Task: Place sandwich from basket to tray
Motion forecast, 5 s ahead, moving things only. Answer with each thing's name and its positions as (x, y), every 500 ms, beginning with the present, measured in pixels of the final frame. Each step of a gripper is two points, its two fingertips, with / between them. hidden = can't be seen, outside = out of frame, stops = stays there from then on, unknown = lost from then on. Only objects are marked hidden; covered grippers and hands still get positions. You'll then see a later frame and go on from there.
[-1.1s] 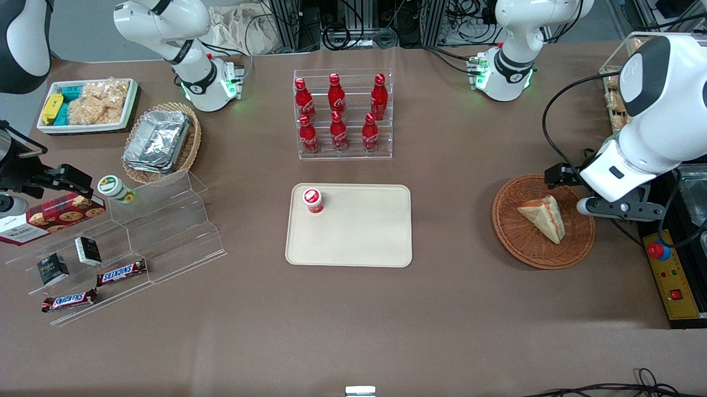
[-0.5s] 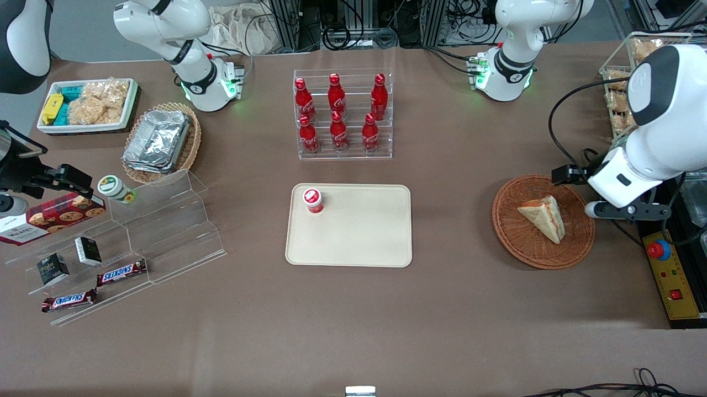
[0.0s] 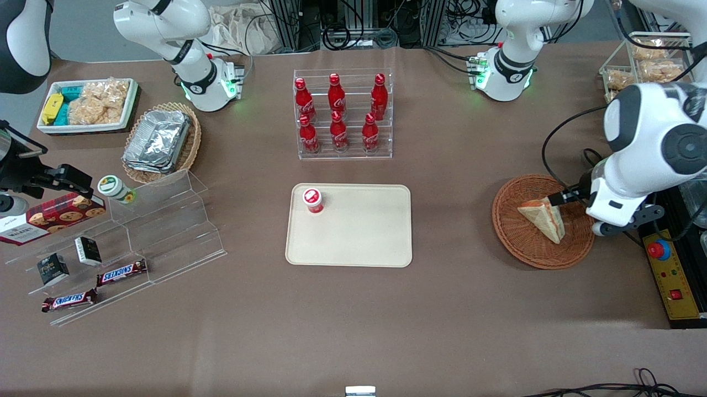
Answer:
triangular sandwich: (544, 217) (544, 217) (544, 217) (544, 217) (549, 222) (555, 227) hidden hidden hidden hidden (387, 226)
gripper: (556, 205)/(590, 192) (546, 216)/(572, 199) (542, 219)/(567, 202) (536, 220)/(560, 204) (544, 223)/(554, 215) (557, 226)/(563, 222) (506, 221)/(513, 219) (421, 225)/(428, 223) (395, 231)/(401, 230) (383, 223)/(392, 222) (395, 231)/(425, 225)

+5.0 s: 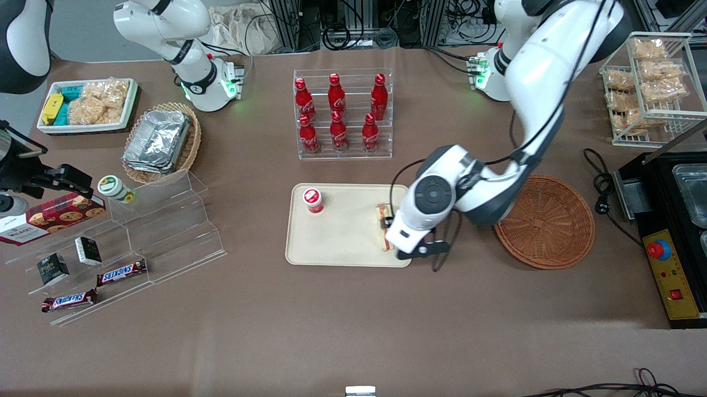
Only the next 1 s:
gripper: (393, 231)/(424, 225) (446, 217)/(481, 209) (521, 190)/(560, 189)

